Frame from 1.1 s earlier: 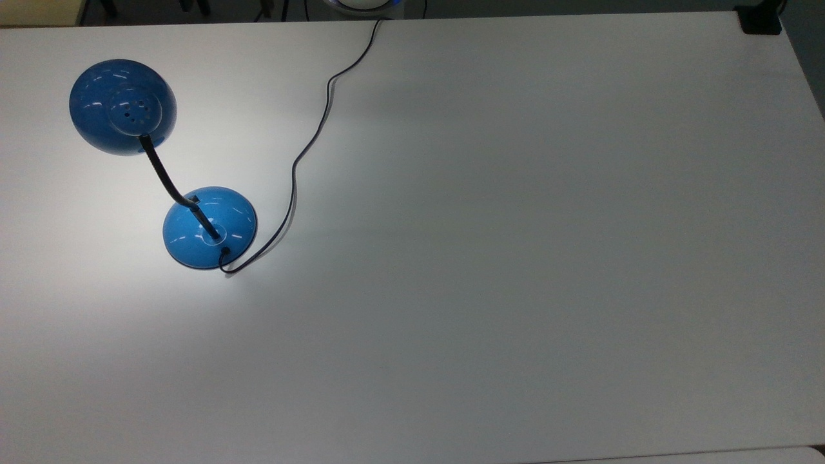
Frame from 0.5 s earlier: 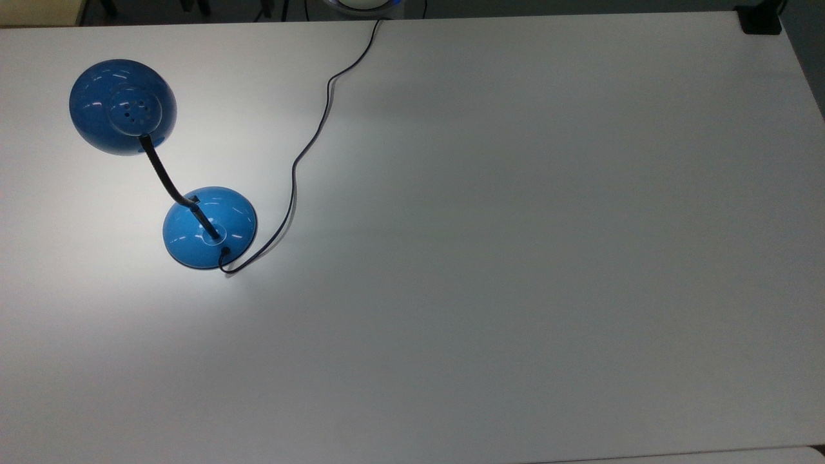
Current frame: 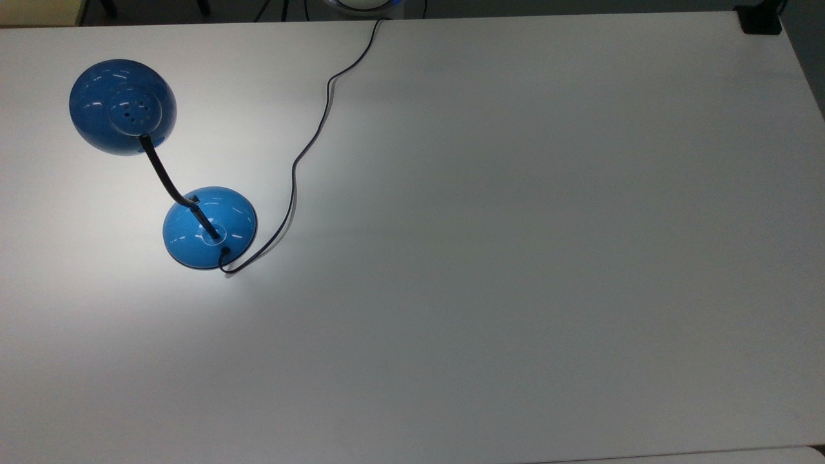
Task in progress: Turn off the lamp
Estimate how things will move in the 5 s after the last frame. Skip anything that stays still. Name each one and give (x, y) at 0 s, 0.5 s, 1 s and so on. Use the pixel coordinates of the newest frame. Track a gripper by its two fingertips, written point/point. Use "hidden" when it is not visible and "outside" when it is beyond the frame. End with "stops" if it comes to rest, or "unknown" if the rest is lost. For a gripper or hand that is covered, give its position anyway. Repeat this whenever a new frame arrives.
robot gripper: outside outside outside (103, 28)/(108, 26) (118, 97)/(123, 94) (155, 162)/(160, 159) (183, 196)/(188, 194) (186, 199)/(192, 197) stops

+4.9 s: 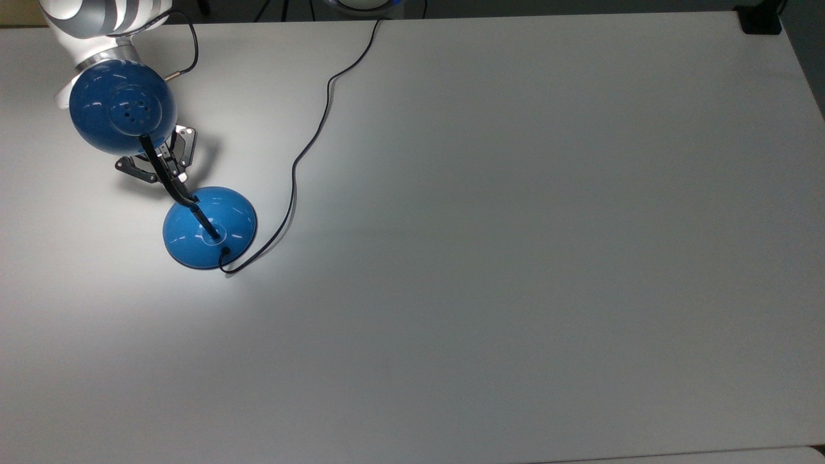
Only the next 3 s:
robot gripper: (188, 201)/(193, 198) (194, 202)/(199, 200) (181, 191)/(186, 188) (142, 129)/(148, 126) outside outside (219, 27)/(241, 26)

